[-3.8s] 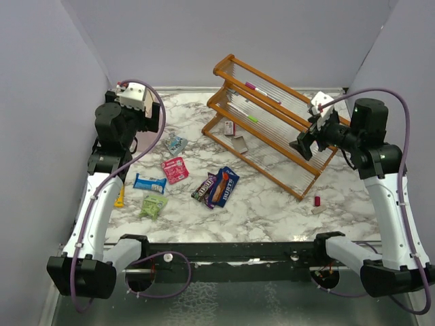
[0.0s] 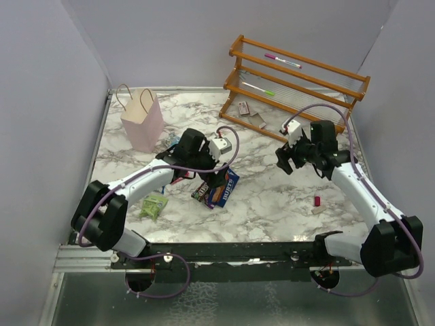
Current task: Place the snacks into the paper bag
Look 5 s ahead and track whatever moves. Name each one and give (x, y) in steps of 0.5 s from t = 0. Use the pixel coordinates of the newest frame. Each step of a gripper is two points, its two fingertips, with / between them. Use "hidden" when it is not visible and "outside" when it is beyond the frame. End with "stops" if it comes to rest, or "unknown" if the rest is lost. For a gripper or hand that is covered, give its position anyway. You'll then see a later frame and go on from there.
blue Burts chip bag: (224, 187) (224, 186) (228, 176) (242, 158) (242, 161) (241, 161) (247, 158) (256, 154) (257, 142) (262, 140) (261, 138)
robot's left gripper: (216, 168)/(227, 183) (223, 173)/(228, 178) (232, 166)/(232, 166) (242, 145)/(243, 145) (240, 151)/(240, 152) (236, 150)/(236, 150) (229, 123)/(233, 135) (227, 118)/(234, 139) (240, 128)/(246, 153) (240, 129)/(247, 146) (244, 138)/(244, 139)
robot's right gripper: (277, 164)/(291, 150) (277, 166)/(290, 152) (272, 170)/(283, 155) (264, 161)/(270, 137) (262, 165)/(264, 141) (260, 163)/(260, 162) (258, 164)/(258, 163) (254, 151)/(254, 151) (253, 132)/(253, 132) stops

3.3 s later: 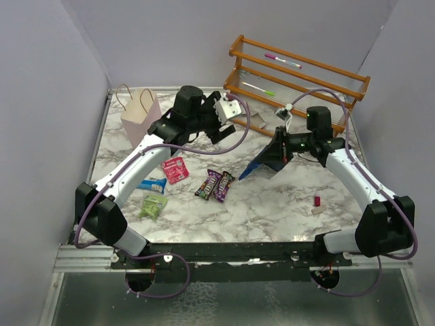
blue Burts chip bag: (264, 162) (253, 145) (262, 139) (262, 140) (258, 137) (209, 127) (177, 100) (146, 72) (134, 69) (129, 65) (131, 71)
robot's left gripper: (224, 111)/(232, 132) (233, 127)/(239, 149) (242, 127)/(250, 149) (242, 134)/(246, 143) (240, 135)/(240, 136) (203, 108)/(203, 109) (164, 67)/(165, 68) (121, 55)/(122, 55) (108, 59)/(109, 59) (101, 53)/(101, 53) (102, 59)/(103, 59)
robot's right gripper: (255, 159)/(255, 159) (253, 138)/(253, 138) (252, 131)/(253, 131) (253, 130)/(253, 131) (252, 128)/(258, 130) (254, 138)/(261, 129) (261, 159)/(267, 144) (262, 162)/(268, 146) stops

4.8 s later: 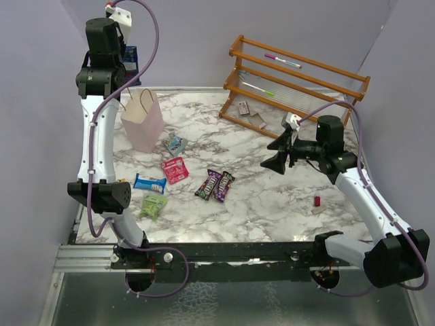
blue Burts chip bag: (128, 66) (134, 76) (140, 86) (143, 89) (146, 92) (143, 91) (139, 90) (136, 90) (133, 90) (138, 90) (144, 91)
robot's left gripper: (100, 55)/(101, 55) (110, 65)/(111, 66) (119, 76)/(119, 76) (126, 85)/(127, 85) (128, 84)/(128, 84) (120, 81)/(121, 81) (118, 80)/(118, 81) (115, 80)/(116, 81) (112, 79)/(112, 80) (122, 81)/(122, 81) (126, 80)/(126, 80)

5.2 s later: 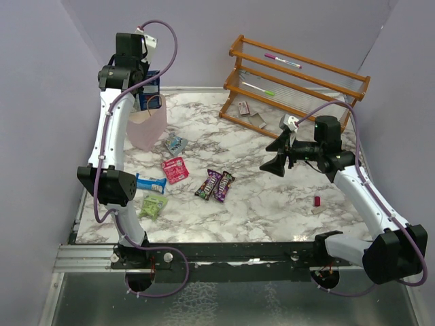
pink paper bag: (146, 122) (150, 121) (152, 119) (150, 118) (148, 116) (147, 116) (145, 115) (145, 115) (144, 115) (141, 115) (139, 114)
robot's left gripper: (130, 81)/(131, 81) (136, 89)/(136, 90) (132, 86)/(133, 86) (127, 80)/(128, 80) (120, 78)/(120, 78) (118, 81)/(119, 81) (116, 83)/(117, 83) (119, 87)/(120, 87) (114, 80)/(114, 80) (113, 82)/(113, 82) (114, 93)/(115, 93)

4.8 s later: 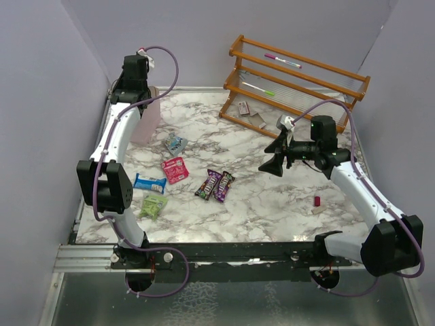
blue Burts chip bag: hidden hidden (148, 94) (148, 93) (157, 89) (177, 93) (162, 101) (189, 118) (227, 139) (242, 147) (246, 143)
pink paper bag: (139, 114) (139, 114) (145, 114) (149, 110) (153, 109) (157, 114) (145, 107) (142, 104) (142, 100) stops
robot's left gripper: (114, 90)/(115, 90) (113, 93)/(113, 93) (126, 89)/(126, 89) (127, 83)/(127, 84) (139, 86)/(139, 87) (161, 90)/(161, 91) (147, 97)/(147, 97) (159, 104)/(160, 104) (218, 124)/(219, 124) (232, 134)/(232, 134) (217, 124)/(225, 141)
robot's right gripper: (259, 167)/(264, 151) (258, 167)/(264, 151) (258, 167)/(264, 151) (258, 168)/(264, 151) (258, 168)/(264, 152) (258, 168)/(263, 152) (258, 168)/(263, 153) (257, 168)/(262, 152) (247, 159)/(251, 137) (244, 145)/(246, 139) (253, 137)/(253, 136)

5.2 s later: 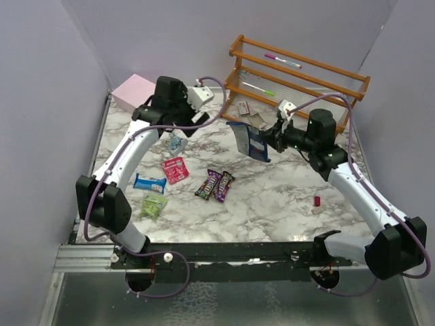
blue Burts chip bag: (249, 141) (249, 146) (248, 148) (250, 148) (252, 146) (252, 147) (251, 148) (251, 149) (250, 150) (247, 155) (243, 165)
pink paper bag: (141, 99) (141, 99) (141, 99) (156, 100) (182, 104) (186, 107) (190, 109) (194, 109) (201, 112) stops
robot's left gripper: (185, 109)/(199, 127) (165, 97)/(178, 113) (165, 102)/(174, 113) (172, 111)/(173, 111) (181, 82)/(181, 82) (181, 87)/(182, 87) (179, 88)/(179, 88) (183, 86)/(185, 87) (181, 83)/(190, 87) (177, 72)/(196, 83) (212, 102)/(220, 127)
robot's right gripper: (257, 136)/(258, 135) (257, 141)/(258, 140) (257, 143)/(258, 142) (261, 141)/(262, 140) (263, 140)/(264, 139) (263, 141)/(264, 140) (262, 142)/(263, 141) (262, 143)/(263, 142) (262, 143)/(262, 142) (259, 147)/(260, 146) (255, 157)/(256, 156)

